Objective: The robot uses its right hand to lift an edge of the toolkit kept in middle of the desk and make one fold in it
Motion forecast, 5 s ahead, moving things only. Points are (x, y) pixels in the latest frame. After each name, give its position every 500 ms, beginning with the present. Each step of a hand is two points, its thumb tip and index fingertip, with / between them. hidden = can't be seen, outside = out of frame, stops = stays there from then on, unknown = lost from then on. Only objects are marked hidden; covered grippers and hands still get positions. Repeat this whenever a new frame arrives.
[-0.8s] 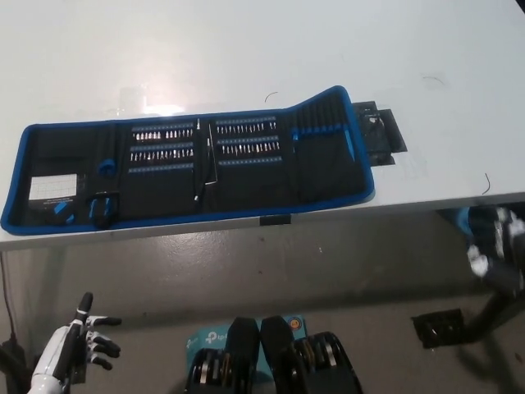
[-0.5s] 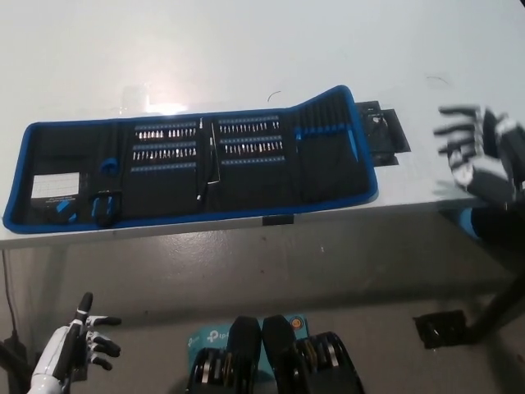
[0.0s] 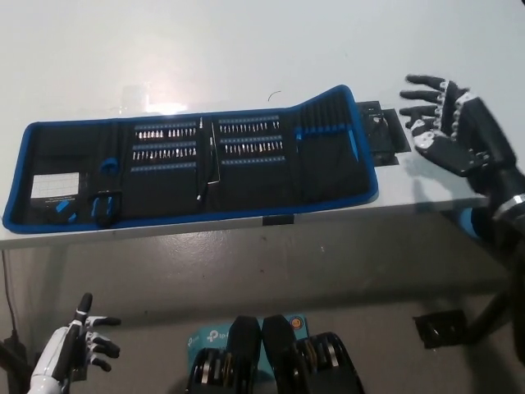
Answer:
black toolkit case with blue trim: (196, 167) (196, 167) (193, 167) (187, 168) (185, 167) (181, 169) (171, 169) (156, 169) (147, 186) stops
left robot hand: (89, 294)/(120, 322) (88, 296)/(119, 323) (89, 296)/(120, 323) (86, 294)/(118, 319) (88, 287)/(119, 313) (89, 288)/(121, 314) (93, 287)/(125, 315) (99, 286)/(130, 315) (102, 273)/(133, 301) (103, 272)/(134, 299) (103, 279)/(133, 307)
right robot hand: (414, 117)/(406, 78) (394, 154)/(412, 117) (374, 164)/(389, 129) (336, 160)/(367, 126) (336, 160)/(366, 132) (338, 175)/(352, 163) (313, 160)/(326, 148) (264, 158)/(271, 141) (241, 211)/(236, 196) (240, 227)/(235, 214) (245, 219)/(241, 192)

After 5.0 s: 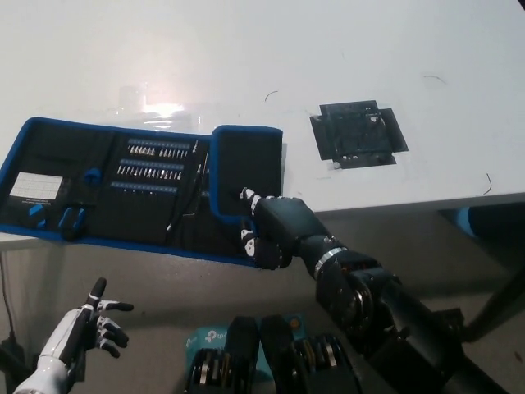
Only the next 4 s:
left robot hand: (103, 279)/(133, 307) (100, 284)/(131, 315) (99, 290)/(129, 323) (100, 293)/(130, 326) stops
right robot hand: (245, 219)/(241, 192) (256, 188)/(243, 149) (340, 180)/(331, 139) (439, 250)/(451, 221) (505, 299)/(523, 278) (515, 310)/(523, 291) outside (521, 295)/(523, 279) (519, 294)/(523, 277)

